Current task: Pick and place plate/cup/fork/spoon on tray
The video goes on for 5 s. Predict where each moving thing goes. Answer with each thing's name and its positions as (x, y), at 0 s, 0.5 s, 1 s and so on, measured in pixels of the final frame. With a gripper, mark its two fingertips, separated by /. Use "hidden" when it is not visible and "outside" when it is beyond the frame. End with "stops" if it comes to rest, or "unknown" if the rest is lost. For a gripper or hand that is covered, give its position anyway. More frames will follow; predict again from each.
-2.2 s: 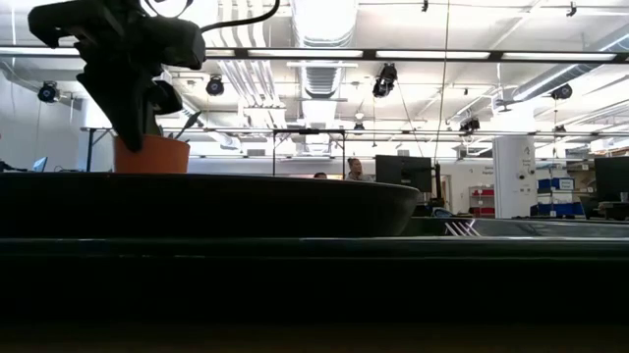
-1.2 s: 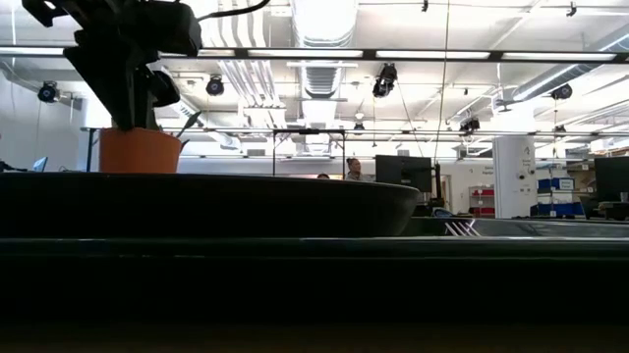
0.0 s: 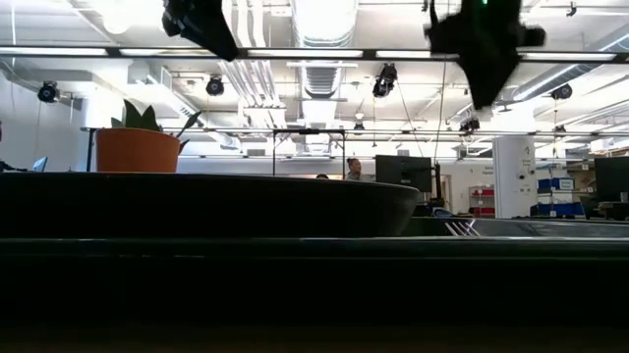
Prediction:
robot's left gripper: (232, 59)/(236, 56) (188, 53)/(192, 50) (163, 63)/(167, 61) (154, 59)/(158, 56) (155, 60)/(159, 57) stops
robot's right gripper: (464, 135)/(470, 133) (453, 210)/(460, 208) (397, 190)/(404, 194) (406, 191)/(414, 196) (427, 216)/(439, 220) (413, 224)/(424, 228) (396, 240)/(405, 243) (390, 213)/(399, 215) (403, 249)/(412, 249) (409, 260)/(413, 259) (405, 243)/(407, 243)

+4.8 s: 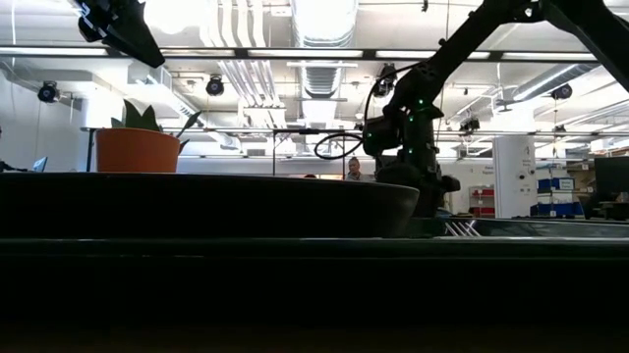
spoon with wooden handle: hidden (429, 172) (436, 87) (456, 96) (426, 142) (465, 164) (503, 187) (512, 206) (479, 222) (463, 229) (461, 235)
robot's left gripper: (157, 64)/(161, 61) (157, 64)/(161, 62) (158, 63)/(161, 62) (159, 63)/(161, 62) (157, 63)/(159, 63) (158, 63)/(160, 63) (164, 74)/(165, 74) (164, 71)/(166, 71) stops
robot's right gripper: (409, 259)/(411, 259) (401, 185)/(403, 186) (409, 104)/(412, 106) (441, 145)/(447, 147) (407, 183)/(414, 186) (481, 186)/(489, 189) (497, 214)/(505, 216) (481, 263)/(489, 266) (458, 278)/(465, 280) (444, 275)/(450, 278) (447, 285)/(454, 288)

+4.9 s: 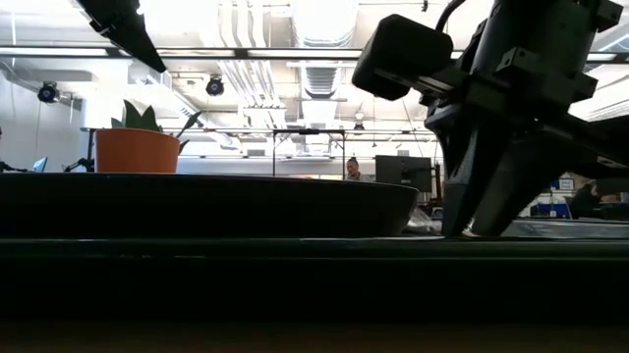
spoon with wooden handle: (460, 233) (466, 240) (464, 246) (463, 241) (477, 239) stops
robot's right gripper: (440, 278)/(447, 281) (450, 289)/(458, 292) (442, 285)/(467, 295) (436, 280)/(442, 282) (468, 289)/(475, 292) (456, 284)/(462, 287) (458, 285)/(465, 288) (457, 285)/(464, 288) (449, 282)/(476, 294) (446, 273)/(474, 285) (442, 194)/(466, 203)

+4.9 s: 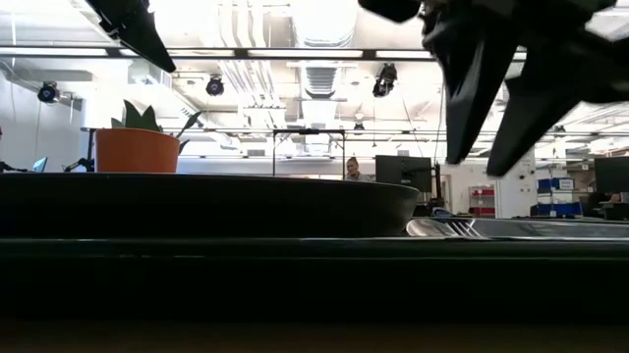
orange cup: (137, 173) (137, 173) (137, 173) (137, 173) (163, 175) (182, 178) (206, 180) (210, 181) (209, 181) (207, 181) (202, 181)
spoon with wooden handle: (474, 242) (474, 242) (474, 242) (474, 242) (474, 235) (474, 231) (477, 229) (474, 228) (469, 228) (465, 228) (462, 228)
dark round plate: (187, 209) (187, 209) (187, 209) (187, 209) (227, 210) (265, 212) (290, 212) (298, 212) (301, 213) (300, 213) (289, 212)
black tray: (314, 273) (314, 273) (314, 273) (314, 273) (316, 261) (319, 252) (323, 247) (326, 245) (328, 243) (327, 243) (320, 245)
robot's left gripper: (171, 69)/(173, 68) (171, 68)/(172, 67) (157, 64)/(158, 64) (146, 58)/(147, 56) (151, 66)/(152, 64) (156, 76)/(158, 75) (152, 69)/(154, 67) stops
robot's right gripper: (442, 211)/(468, 222) (385, 162)/(398, 165) (352, 201)/(352, 202) (394, 257)/(394, 257) (407, 263)/(407, 263) (404, 260)/(404, 260) (425, 273)/(425, 273) (425, 277)/(426, 277) (408, 266)/(408, 266) (409, 268)/(409, 268) (411, 272)/(411, 272)

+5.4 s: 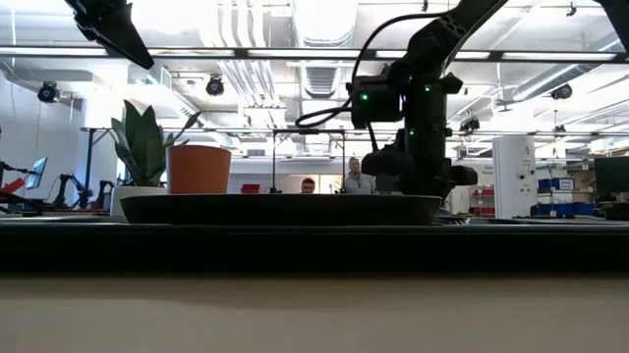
orange cup: (199, 180) (199, 180) (199, 180) (199, 180) (199, 180) (199, 180) (203, 180) (213, 181) (223, 181) (229, 181) (229, 181)
spoon with wooden handle: (460, 228) (460, 228) (460, 228) (460, 228) (460, 228) (460, 228) (464, 228) (473, 228) (483, 228) (489, 228) (489, 228)
dark round plate: (281, 212) (281, 212) (281, 212) (281, 212) (281, 212) (281, 212) (286, 212) (296, 212) (308, 213) (316, 213) (316, 213)
black tray: (314, 246) (314, 246) (314, 246) (314, 246) (314, 246) (314, 246) (318, 246) (326, 245) (335, 244) (340, 244) (340, 244)
metal fork: (456, 224) (456, 224) (456, 224) (456, 224) (456, 224) (456, 224) (461, 224) (471, 224) (482, 224) (488, 225) (488, 225)
robot's left gripper: (150, 65)/(151, 63) (141, 71)/(142, 70) (100, 129)/(100, 129) (92, 216)/(92, 216) (94, 231)/(94, 231) (124, 225)/(124, 225) (133, 230)/(133, 230) (146, 223)/(146, 223) (156, 219)/(156, 219) (148, 223)/(148, 223) (133, 227)/(133, 227)
robot's right gripper: (411, 272)/(411, 272) (400, 231)/(400, 231) (377, 78)/(377, 78) (378, 63)/(378, 63) (368, 88)/(368, 88) (368, 85)/(368, 85) (368, 85)/(368, 85) (369, 85)/(369, 85) (369, 85)/(369, 85) (435, 130)/(435, 130) (526, 174)/(527, 174)

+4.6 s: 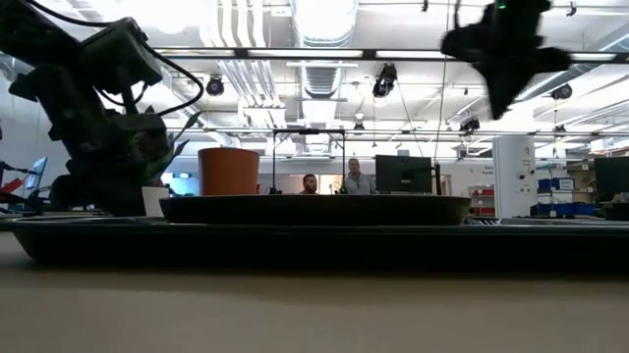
orange cup: (229, 181) (229, 181) (229, 181) (229, 181) (229, 181) (227, 181) (217, 181) stops
spoon with wooden handle: (489, 228) (489, 228) (489, 228) (489, 228) (489, 228) (487, 228) (476, 227) (473, 227) (470, 227) (465, 225) (462, 224)
dark round plate: (316, 213) (316, 213) (316, 213) (316, 213) (316, 213) (314, 213) (308, 213) (306, 213) (304, 213) (298, 213) (293, 213)
black tray: (340, 244) (340, 244) (340, 244) (340, 244) (340, 244) (339, 244) (331, 243) (330, 243) (328, 243) (323, 242) (319, 242)
metal fork: (488, 225) (488, 225) (488, 225) (488, 225) (488, 225) (486, 224) (473, 224) stops
robot's left gripper: (145, 224)/(145, 224) (130, 229)/(130, 229) (126, 229)/(126, 229) (126, 229)/(126, 229) (125, 229)/(125, 229) (123, 228)/(123, 228) (121, 229)/(121, 229) (126, 229)/(126, 229) (131, 228)/(131, 228) (136, 227)/(136, 227) (125, 214)/(125, 214)
robot's right gripper: (472, 143)/(472, 143) (545, 193)/(545, 193) (542, 249)/(542, 249) (522, 245)/(522, 245) (543, 247)/(543, 247) (523, 263)/(523, 263) (483, 249)/(483, 249) (479, 249)/(479, 249) (479, 249)/(479, 249) (484, 250)/(484, 250) (476, 237)/(476, 237)

